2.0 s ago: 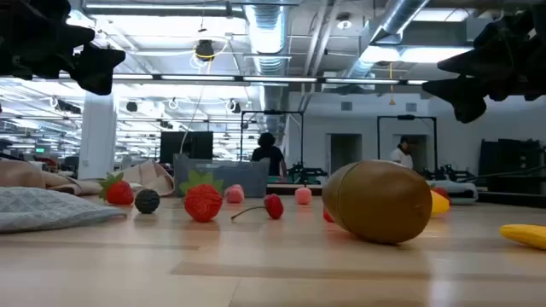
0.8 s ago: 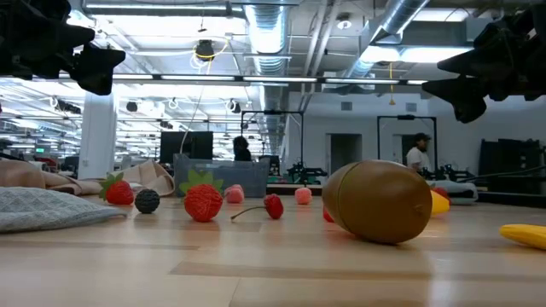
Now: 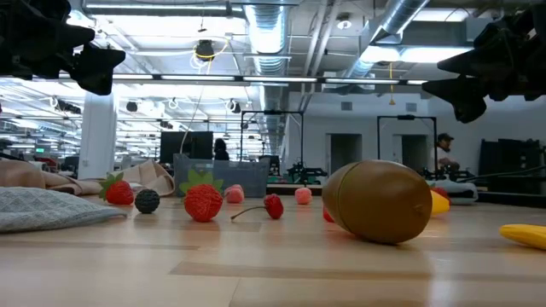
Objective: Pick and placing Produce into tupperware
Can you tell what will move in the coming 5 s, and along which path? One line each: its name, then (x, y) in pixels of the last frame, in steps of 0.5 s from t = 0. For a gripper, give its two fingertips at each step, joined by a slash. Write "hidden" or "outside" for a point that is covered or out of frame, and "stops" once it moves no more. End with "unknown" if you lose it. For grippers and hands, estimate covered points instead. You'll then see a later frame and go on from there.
robot's left gripper: (123, 58)/(95, 41) (123, 58)/(95, 41) (123, 58)/(95, 41) (125, 45)/(96, 31) (124, 29)/(96, 13) (133, 24)/(114, 4) (142, 58)/(133, 39) stops
robot's right gripper: (437, 66)/(422, 87) (437, 67)/(422, 87) (437, 67)/(422, 85) (435, 31)/(421, 60) (432, 33)/(420, 62) (422, 65)/(418, 88) (410, 94)/(418, 107) (422, 140)/(431, 144) (430, 175)/(441, 173) (436, 197)/(446, 189) (435, 207)/(444, 199)

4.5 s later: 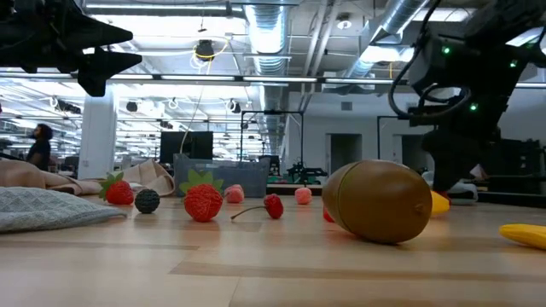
robot's right gripper: (436, 197)/(446, 189) (435, 207)/(444, 199) (434, 204)/(437, 201) (421, 201)/(423, 200) (417, 202)/(421, 200) (390, 193)/(410, 194) (389, 195)/(410, 195) (391, 196)/(409, 196) (395, 196)/(406, 197) (384, 191)/(394, 192) (358, 174)/(367, 178)

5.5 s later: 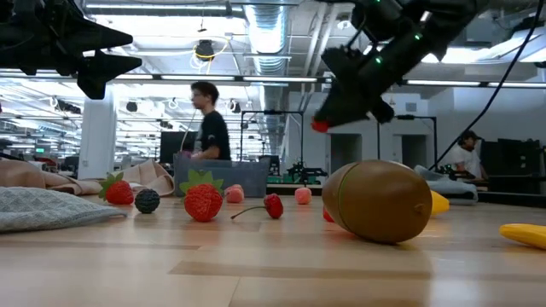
small red strawberry: (321, 125) (293, 104) (247, 125) (240, 140) hidden hidden hidden hidden hidden hidden hidden
robot's left gripper: (142, 62)/(133, 43) (142, 63)/(135, 45) (142, 64)/(135, 46) (142, 65)/(135, 46) (141, 78)/(134, 62) (139, 114)/(135, 104) (125, 146)/(118, 141) (123, 160)/(114, 161) (132, 156)/(120, 155) (122, 170)/(109, 173) (112, 187)/(100, 191)
robot's right gripper: (314, 118)/(322, 124) (285, 99)/(293, 106) (241, 123)/(251, 129) (232, 129)/(246, 137) (239, 89)/(251, 100) (268, 37)/(275, 56) outside outside outside outside outside

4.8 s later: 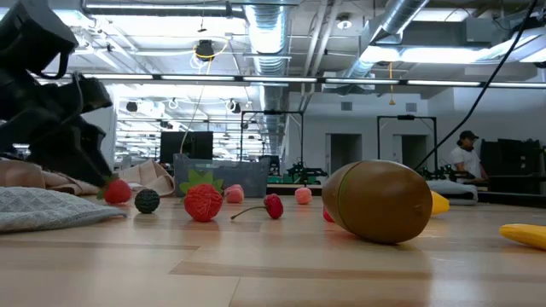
strawberry with green leaves: (116, 190) (120, 190) (122, 190) (112, 191) (102, 192) (99, 192) stops
robot's left gripper: (113, 183)/(101, 186) (111, 189)/(99, 191) (108, 191)/(113, 181) (121, 185)/(131, 171) (121, 206)/(133, 197) (107, 204)/(111, 202) (102, 204)/(102, 205) (94, 208)/(92, 210) (81, 213)/(77, 216) (84, 211)/(82, 213) (89, 207)/(87, 208)

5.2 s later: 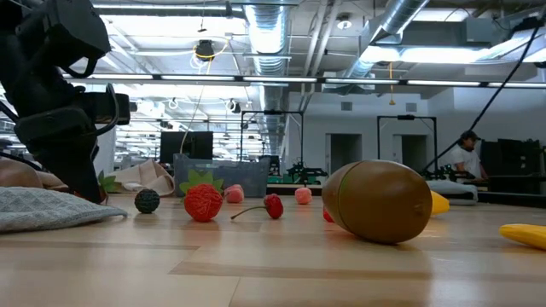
strawberry with green leaves: (94, 190) (95, 190) (138, 177) (192, 136) (205, 135) (202, 155) hidden hidden hidden hidden hidden
robot's left gripper: (90, 206)/(88, 207) (98, 204)/(96, 205) (148, 185)/(150, 184) (204, 132)/(211, 130) (204, 149)/(212, 145) (203, 162)/(214, 157) (228, 135)/(238, 122) (242, 29)/(234, 5) outside outside outside
robot's right gripper: outside outside/(450, 8) outside/(446, 17) outside/(444, 21) outside/(445, 21) outside/(445, 22) outside/(451, 15) outside outside (376, 28)/(373, 55) (365, 71)/(371, 100)

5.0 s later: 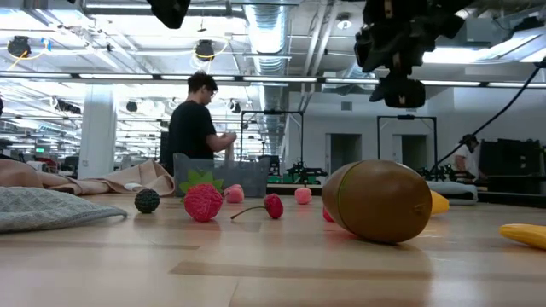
yellow banana bunch: (417, 202) (417, 202) (417, 202) (417, 202) (417, 202) (417, 202) (416, 202) (419, 200) (417, 198) hidden (308, 134)
robot's right gripper: (365, 71)/(371, 100) (370, 94)/(382, 116) (370, 120)/(384, 138) (361, 128)/(377, 145) (373, 128)/(384, 143) (376, 143)/(391, 158) (393, 205)/(407, 210) (396, 210)/(406, 213) (386, 207)/(396, 211) (344, 175)/(354, 182) (290, 130)/(301, 140)

